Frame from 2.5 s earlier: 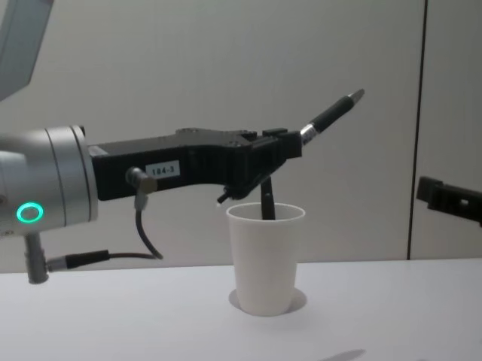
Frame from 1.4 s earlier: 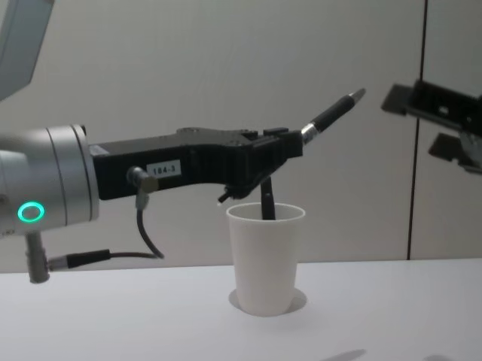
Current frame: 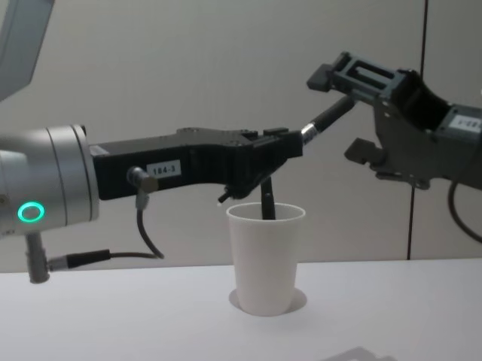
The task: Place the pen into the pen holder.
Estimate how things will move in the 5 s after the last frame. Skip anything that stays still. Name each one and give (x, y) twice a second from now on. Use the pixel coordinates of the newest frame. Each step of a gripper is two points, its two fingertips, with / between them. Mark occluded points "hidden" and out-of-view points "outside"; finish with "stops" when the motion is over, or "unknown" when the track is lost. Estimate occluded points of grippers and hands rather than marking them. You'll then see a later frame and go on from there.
left gripper: (295, 144)/(282, 138) (295, 144)/(282, 138) (295, 144)/(282, 138) (295, 144)/(282, 138) (295, 144)/(282, 138) (295, 144)/(282, 138) (295, 144)/(282, 138) (295, 144)/(282, 138) (295, 144)/(282, 138) (296, 146)/(283, 140) (307, 147)/(277, 137)
right gripper: (314, 80)/(352, 152) (300, 88)/(340, 158) (287, 88)/(327, 157) (284, 87)/(324, 156) (286, 85)/(325, 155) (288, 83)/(326, 154) (287, 78)/(325, 150) (289, 85)/(320, 145) (297, 101)/(313, 131) (302, 108)/(310, 125) (303, 110)/(311, 125)

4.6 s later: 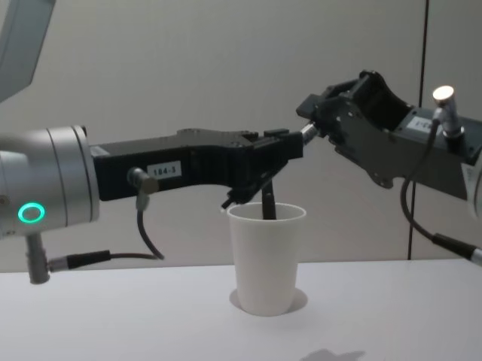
black ballpoint pen with silver tip: (291, 149) (293, 151) (292, 151) (309, 152) (359, 139) (389, 122) (383, 105) (356, 113) (330, 121) (308, 129) (297, 137)
left gripper: (296, 146)/(283, 140) (310, 147)/(275, 137) (323, 151)/(262, 135) stops
right gripper: (303, 109)/(310, 125) (304, 111)/(311, 126) (303, 110)/(311, 125) (319, 110)/(326, 123) (363, 101)/(370, 108) (390, 88)/(397, 91) (385, 74)/(391, 75) (357, 82)/(363, 82) (329, 91)/(335, 90) (305, 99)/(311, 99) (293, 108)/(299, 108)

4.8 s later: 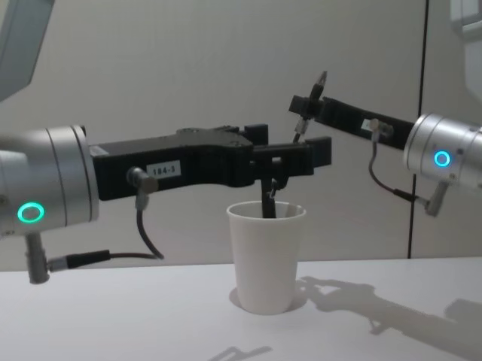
black ballpoint pen with silver tip: (298, 134) (295, 141) (294, 144) (293, 145) (290, 145) (282, 149) (279, 159) (271, 161) (275, 185) (288, 230) (286, 242)
right gripper: (294, 105)/(300, 105) (291, 112)/(297, 111) (290, 115)/(296, 114) (289, 116)/(295, 115) (286, 116)/(292, 115) (275, 121)/(282, 120) (265, 132)/(272, 131) (256, 135)/(263, 133) (247, 135)/(260, 132) (237, 135)/(265, 129) (233, 130)/(274, 122)

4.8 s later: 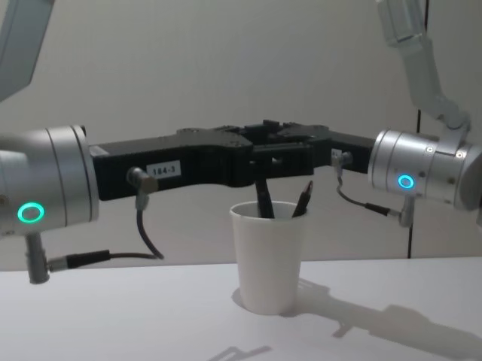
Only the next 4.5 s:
left gripper: (324, 151)/(260, 135) (324, 151)/(260, 135) (324, 151)/(260, 135) (324, 151)/(260, 135) (324, 151)/(260, 135) (324, 151)/(260, 135) (313, 161)/(248, 142) (294, 173)/(228, 153) (267, 183)/(199, 160) (244, 187)/(174, 163)
right gripper: (228, 136)/(269, 128) (240, 121)/(282, 114) (262, 100)/(307, 96) (300, 73)/(349, 71) (336, 66)/(391, 65) (368, 74)/(428, 70) (380, 94)/(442, 89) (390, 124)/(454, 118) (404, 165)/(471, 156) (416, 194)/(480, 185)

